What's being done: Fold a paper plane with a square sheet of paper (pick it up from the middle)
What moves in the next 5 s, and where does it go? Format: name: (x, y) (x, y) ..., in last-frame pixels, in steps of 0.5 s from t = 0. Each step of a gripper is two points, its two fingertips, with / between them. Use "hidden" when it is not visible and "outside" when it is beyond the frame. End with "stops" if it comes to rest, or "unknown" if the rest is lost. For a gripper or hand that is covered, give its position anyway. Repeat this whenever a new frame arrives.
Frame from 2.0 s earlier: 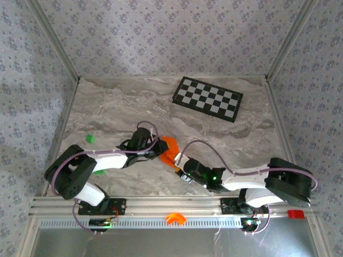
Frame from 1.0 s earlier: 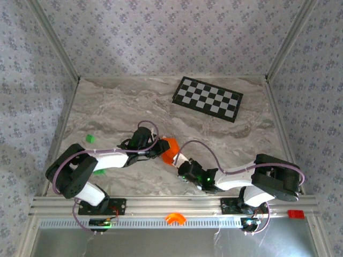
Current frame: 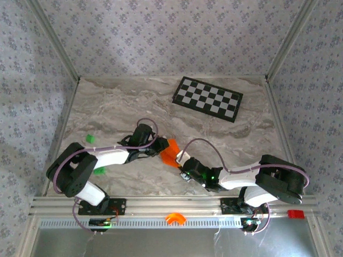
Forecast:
robot's left gripper: (167, 146)/(169, 144) (167, 147)/(167, 147) (167, 147)/(167, 147) (167, 147)/(167, 147) (167, 147)/(167, 147) (164, 148)/(168, 144) (152, 148)/(160, 141) (150, 149)/(159, 141) (150, 148)/(158, 142) (152, 150)/(158, 145) (155, 149)/(159, 145)

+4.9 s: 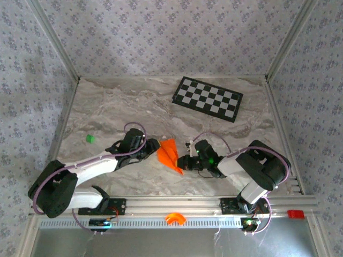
robot's left gripper: (154, 149)/(159, 145) (158, 151)/(161, 148) (160, 150)/(163, 147) (161, 150)/(164, 148) (163, 150)/(165, 148) (164, 153)/(165, 153) (163, 157)/(164, 156) (163, 157)/(163, 157) (163, 155)/(164, 154) (170, 150)/(171, 150) (171, 150)/(171, 149)

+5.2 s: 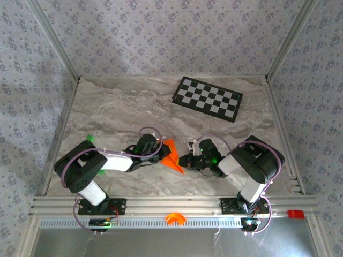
robot's right gripper: (177, 163)/(177, 163) (177, 163)/(177, 163) (177, 163)/(177, 163) (177, 163)/(177, 163) (177, 163)/(177, 163) (177, 163)/(177, 163) (179, 169)/(180, 169) (180, 169)/(181, 170) (181, 171)/(181, 171) (182, 173)/(182, 173) (182, 174)/(183, 174)

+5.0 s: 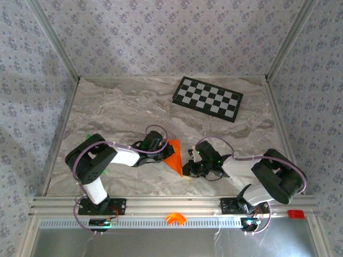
robot's right gripper: (182, 174)/(183, 174) (183, 175)/(184, 175) (179, 161)/(180, 161) (172, 164)/(172, 164) (174, 166)/(174, 166) (175, 166)/(175, 166) (181, 173)/(181, 173) (186, 177)/(186, 177) (177, 160)/(177, 160) (175, 162)/(175, 162) (177, 164)/(177, 164)

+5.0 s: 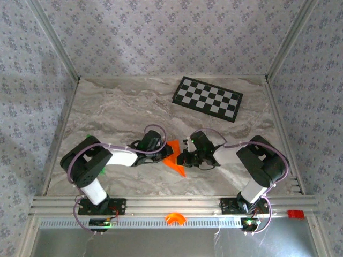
robot's left gripper: (171, 152)/(172, 151) (174, 154)/(175, 153) (170, 151)/(170, 151) (164, 144)/(164, 144) (159, 141)/(159, 141) (169, 146)/(170, 146) (170, 151)/(170, 151) stops
robot's right gripper: (177, 164)/(177, 164) (177, 164)/(177, 164) (177, 164)/(177, 164) (177, 164)/(177, 164) (177, 166)/(177, 166) (178, 167)/(178, 167) (179, 167)/(179, 167) (174, 164)/(174, 164) (178, 166)/(178, 166) (174, 164)/(174, 164) (186, 173)/(187, 173)

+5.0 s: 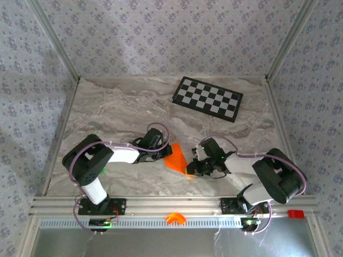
orange folded paper: (176, 160) (176, 160) (176, 159) (176, 159) (176, 159) (176, 159) (176, 158) (176, 159) (177, 157) (184, 145) (193, 137)
robot's left gripper: (171, 151)/(171, 151) (171, 151)/(171, 151) (171, 151)/(171, 151) (170, 151)/(171, 151) (171, 151)/(171, 151) (171, 151)/(171, 151) (171, 151)/(171, 151) (171, 151)/(171, 151) (168, 152)/(170, 151) (155, 143)/(160, 140) (138, 146)/(144, 142)
robot's right gripper: (186, 173)/(187, 173) (191, 177)/(191, 177) (192, 176)/(197, 178) (192, 175)/(196, 178) (190, 173)/(194, 176) (191, 177)/(195, 179) (188, 172)/(192, 174) (187, 170)/(189, 171) (189, 170)/(189, 170) (193, 157)/(193, 157) (200, 156)/(201, 156)

